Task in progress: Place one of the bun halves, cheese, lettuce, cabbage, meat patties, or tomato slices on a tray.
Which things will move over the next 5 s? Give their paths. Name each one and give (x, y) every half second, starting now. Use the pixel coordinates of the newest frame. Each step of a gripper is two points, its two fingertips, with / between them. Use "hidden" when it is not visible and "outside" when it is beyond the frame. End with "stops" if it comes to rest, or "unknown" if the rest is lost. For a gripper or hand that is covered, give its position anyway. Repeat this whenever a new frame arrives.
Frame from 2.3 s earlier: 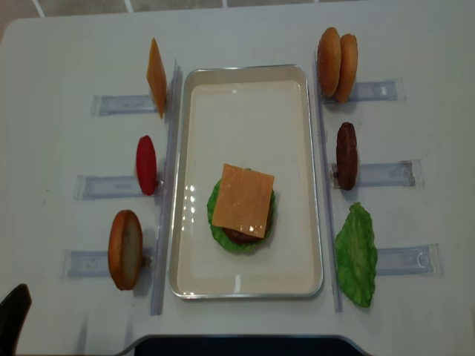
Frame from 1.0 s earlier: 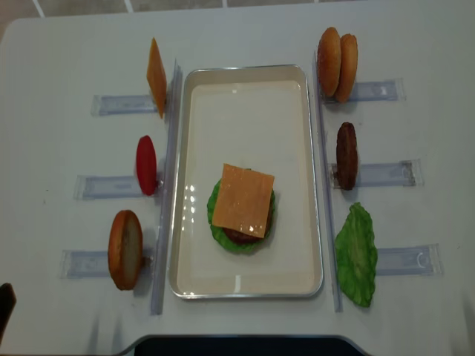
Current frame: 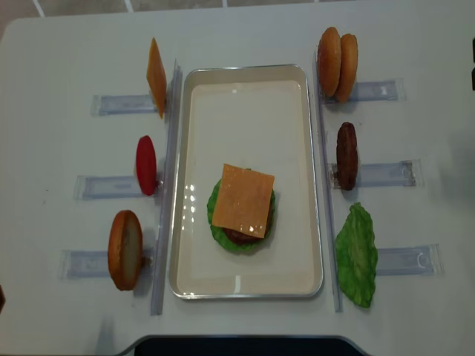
right gripper: (474, 89)/(474, 88) (456, 28)/(474, 26) (441, 5)/(474, 3) outside outside (315, 7)/(350, 7) (304, 25)/(337, 25) (307, 33)/(340, 31) (311, 41)/(342, 37) (314, 49)/(345, 43) (313, 52)/(345, 45)

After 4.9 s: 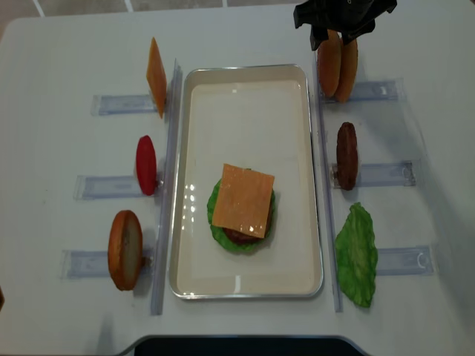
sesame top bun half: (330, 62) (330, 64) (330, 68) (331, 72) (333, 77) (338, 61) (325, 60) (312, 59) (294, 73) (271, 115) (251, 148)
right gripper: (314, 50)/(345, 44) (312, 56)/(345, 48) (314, 57)/(342, 50) (322, 63)/(343, 56) (325, 67)/(345, 60) (328, 50)/(350, 45) (319, 47)/(341, 46) (309, 44)/(333, 48) (295, 57)/(319, 65) (274, 100)/(294, 109) (252, 135)/(271, 143)

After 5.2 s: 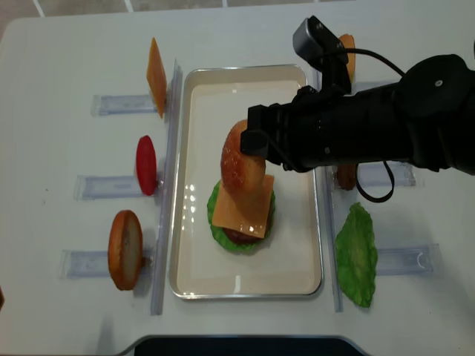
sesame top bun half: (243, 161) (238, 176) (233, 188) (234, 188) (235, 188) (235, 188) (235, 191) (235, 191) (236, 192) (241, 194) (243, 195)
right gripper: (243, 148)/(261, 156) (236, 162)/(255, 170) (231, 174)/(251, 181) (232, 175)/(252, 182) (232, 175)/(252, 182) (233, 174)/(253, 182) (232, 177)/(252, 184) stops

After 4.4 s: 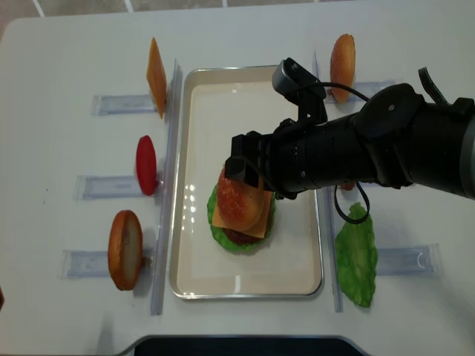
right gripper: (226, 174)/(250, 185) (229, 176)/(252, 186) (233, 177)/(254, 188) (237, 179)/(257, 190) (243, 179)/(263, 189) (251, 160)/(273, 172) (277, 112)/(297, 131) (351, 87)/(387, 93) (422, 87)/(457, 86) (461, 88)/(474, 87) (471, 120)/(474, 118)

